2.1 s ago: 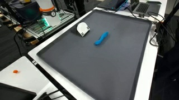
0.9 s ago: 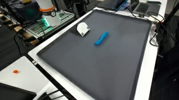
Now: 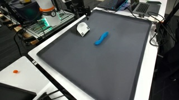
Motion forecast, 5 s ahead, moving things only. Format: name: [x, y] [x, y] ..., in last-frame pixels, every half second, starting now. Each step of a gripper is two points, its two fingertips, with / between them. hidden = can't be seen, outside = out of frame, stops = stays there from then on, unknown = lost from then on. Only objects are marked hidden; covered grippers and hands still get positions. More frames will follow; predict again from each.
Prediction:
white dough scraper: [83, 29] [83, 29] [83, 29] [84, 29] [84, 29] [85, 28] [85, 27] [92, 22] [98, 18] [103, 15] [104, 15]
gripper: [78, 18]/[88, 20] [78, 22]/[88, 23] [79, 25]/[88, 26] [80, 27]/[88, 28] [84, 29]/[86, 29] [85, 29]/[86, 29] [86, 27]/[87, 27] [91, 20]/[91, 20] [99, 15]/[99, 15] [102, 16]/[103, 16] [103, 16]/[103, 16]

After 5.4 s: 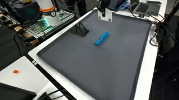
white dough scraper: [105, 15] [106, 20] [108, 24] [108, 28] [109, 29] [109, 30] [108, 31] [108, 31] [105, 31] [105, 29] [106, 27]
gripper: [104, 16]/[104, 16] [106, 20]/[106, 20] [106, 26]/[107, 26] [107, 29]/[107, 29] [108, 30]/[108, 30] [108, 31]/[108, 31] [107, 32]/[107, 31] [107, 32]/[107, 32] [104, 31]/[104, 31] [104, 30]/[104, 29] [105, 28]/[105, 27]

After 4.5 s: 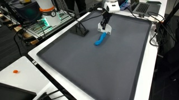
white dough scraper: [105, 29] [106, 27] [106, 27] [105, 29] [105, 30] [104, 31] [104, 32] [104, 32] [103, 31] [104, 30] [105, 28]
gripper: [104, 29]/[104, 29] [105, 28]/[105, 27] [105, 28]/[105, 28] [104, 29]/[105, 29] [104, 31]/[104, 30] [104, 32]/[104, 31] [103, 33]/[103, 32] [103, 33]/[103, 33] [102, 32]/[102, 32] [102, 31]/[103, 31] [104, 29]/[104, 29]

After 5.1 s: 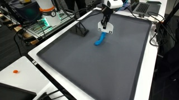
white dough scraper: [105, 28] [105, 29] [104, 31] [103, 32] [102, 33] [102, 34] [101, 34] [101, 33] [100, 33] [101, 31] [101, 32]
gripper: [104, 29]/[104, 29] [104, 30]/[104, 30] [103, 32]/[103, 31] [102, 33]/[102, 33] [102, 34]/[102, 34] [101, 35]/[101, 34] [101, 35]/[101, 35] [100, 34]/[100, 34] [99, 33]/[99, 33] [99, 32]/[100, 32] [100, 31]/[100, 31]

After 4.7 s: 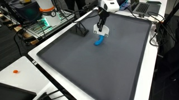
white dough scraper: [101, 31] [101, 32] [101, 33] [102, 35] [102, 37] [101, 38] [100, 37] [99, 37] [99, 33] [98, 28] [94, 23]
gripper: [100, 31]/[100, 31] [100, 32]/[100, 32] [100, 34]/[100, 34] [101, 36]/[101, 36] [101, 38]/[101, 37] [100, 39]/[100, 39] [99, 38]/[99, 38] [98, 38]/[98, 37] [98, 35]/[99, 35] [97, 29]/[97, 29] [93, 23]/[93, 23]

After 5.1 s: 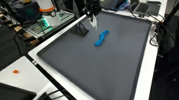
white dough scraper: [93, 22] [89, 20] [86, 21] [85, 23] [84, 25] [84, 27] [84, 28] stops
gripper: [92, 22]/[92, 22] [88, 19]/[88, 19] [86, 21]/[86, 21] [86, 23]/[86, 23] [85, 25]/[85, 25] [85, 26]/[85, 26] [84, 27]/[85, 27] [85, 28]/[85, 28] stops

